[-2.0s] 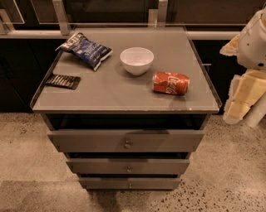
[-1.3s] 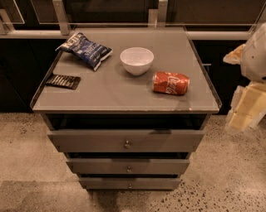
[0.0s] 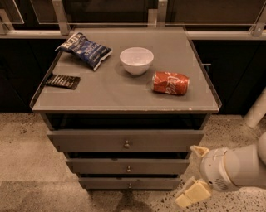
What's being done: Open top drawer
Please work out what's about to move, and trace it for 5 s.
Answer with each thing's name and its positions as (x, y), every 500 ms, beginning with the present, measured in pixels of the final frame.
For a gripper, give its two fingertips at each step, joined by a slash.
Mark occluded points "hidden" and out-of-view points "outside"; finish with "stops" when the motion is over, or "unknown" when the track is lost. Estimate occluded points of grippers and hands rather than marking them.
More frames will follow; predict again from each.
robot gripper with yellow fingers: (190, 148)/(177, 205) (181, 153)/(167, 205) (183, 150)/(167, 201) (179, 143)/(164, 189) (174, 136)/(161, 178) (178, 131)/(164, 175) (180, 126)/(164, 171) (176, 128)/(161, 172) (176, 127)/(158, 171) (167, 120)/(151, 160) (166, 120)/(150, 159)

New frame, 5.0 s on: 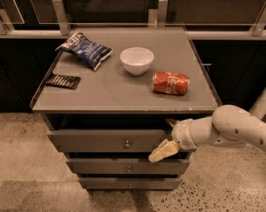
gray drawer with metal knob: (126, 137) (126, 137) (126, 137) (126, 138) (126, 139) (126, 140) (126, 140) (126, 141) stops
robot gripper with yellow fingers: (166, 120)/(150, 159) (162, 118)/(147, 157) (162, 119)/(146, 159) (162, 121)/(145, 162) (162, 122)/(146, 163) (162, 124)/(147, 165) (162, 125)/(148, 165) (165, 132)/(158, 176) (168, 140)/(168, 188) (168, 140)/(168, 188) (169, 133)/(166, 181)

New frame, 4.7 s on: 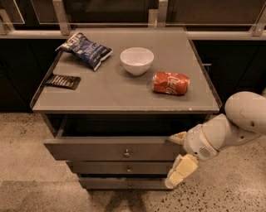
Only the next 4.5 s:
gray drawer with metal knob: (126, 142) (126, 142) (126, 142) (126, 142) (126, 142) (126, 142) (125, 145) (125, 147) (125, 149) (125, 151)
robot gripper with yellow fingers: (169, 138)/(168, 186) (168, 130)/(165, 178) (167, 128)/(162, 176) (164, 130)/(159, 176) (162, 131)/(156, 177) (163, 133)/(157, 179) (165, 137)/(160, 183) (167, 141)/(162, 188) (170, 144)/(164, 195) (174, 149)/(169, 203)

